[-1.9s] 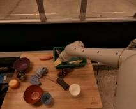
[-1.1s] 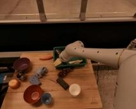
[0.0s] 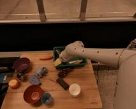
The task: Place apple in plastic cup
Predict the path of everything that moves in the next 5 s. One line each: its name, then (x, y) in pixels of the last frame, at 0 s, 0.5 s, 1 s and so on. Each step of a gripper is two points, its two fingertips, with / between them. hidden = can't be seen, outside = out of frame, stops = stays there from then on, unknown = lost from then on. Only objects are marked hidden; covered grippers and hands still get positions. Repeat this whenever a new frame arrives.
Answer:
robot's right gripper: (53, 65)/(62, 57) (53, 64)/(62, 56) (43, 65)/(49, 55) (27, 71)/(32, 59) (27, 71)/(32, 59) (22, 72)/(25, 60) (14, 77)/(14, 65) (12, 79)/(12, 67) (9, 82)/(9, 69) (6, 84)/(5, 72) (5, 87)/(4, 75)

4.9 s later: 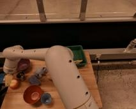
red-yellow apple: (14, 84) (14, 84) (14, 84) (14, 84) (14, 84) (14, 84) (14, 84) (11, 85) (13, 83) (18, 81) (24, 80)
shiny metal cup: (21, 76) (21, 76) (21, 76) (21, 76) (21, 76) (22, 76) (28, 77) stops
robot's right gripper: (5, 87)/(4, 75) (4, 87)/(4, 76) (4, 90)/(4, 78) (8, 92)/(8, 80) (8, 92)/(9, 80) (11, 91)/(12, 80) (12, 90)/(13, 82) (10, 88)/(10, 86) (10, 85)/(10, 84) (18, 80)/(18, 79) (26, 78)/(26, 77)

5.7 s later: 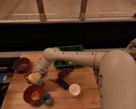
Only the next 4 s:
red-yellow apple: (33, 78) (37, 85) (40, 92) (40, 96) (42, 99) (45, 98) (45, 96) (45, 96) (46, 97)
robot's right gripper: (32, 78)/(32, 77) (37, 86)/(37, 85) (39, 92)/(39, 91) (39, 96)/(39, 95) (42, 99)/(42, 98) (44, 98)/(44, 97) (42, 100)/(45, 93) (41, 103)/(46, 89) (41, 102)/(45, 88)

